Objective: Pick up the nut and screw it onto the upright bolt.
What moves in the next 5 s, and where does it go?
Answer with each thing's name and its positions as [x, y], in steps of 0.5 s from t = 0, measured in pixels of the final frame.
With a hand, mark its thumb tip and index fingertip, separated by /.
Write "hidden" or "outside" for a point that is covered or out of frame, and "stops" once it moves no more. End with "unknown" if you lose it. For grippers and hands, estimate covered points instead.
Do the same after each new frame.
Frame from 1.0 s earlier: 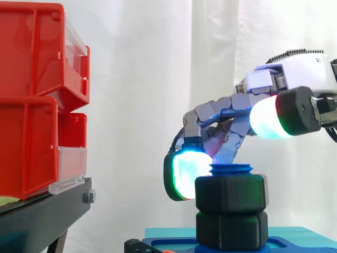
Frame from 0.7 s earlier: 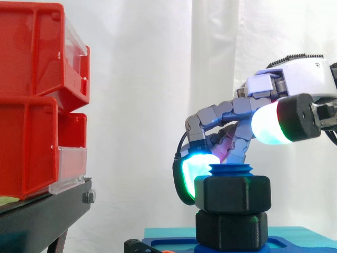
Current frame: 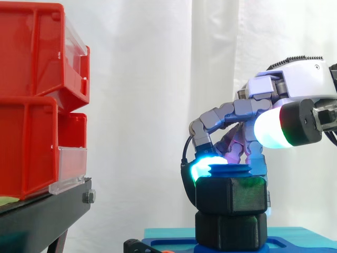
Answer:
five-fingered robot hand: [258, 131]/[215, 199] [254, 103]/[224, 172] [245, 71]/[179, 151] [251, 86]/[167, 174] [256, 105]/[175, 189] [261, 124]/[182, 203] [262, 134]/[191, 206] [262, 123]/[190, 194] [259, 106]/[186, 173] [277, 81]/[207, 135] [326, 61]/[250, 113]

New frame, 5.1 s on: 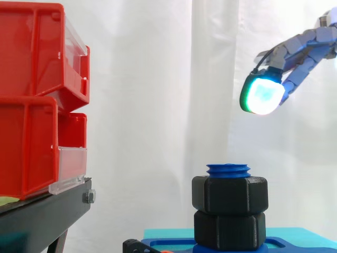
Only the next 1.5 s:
five-fingered robot hand: [336, 57]/[259, 110] [336, 48]/[263, 108] [333, 31]/[258, 103] [320, 34]/[255, 112]

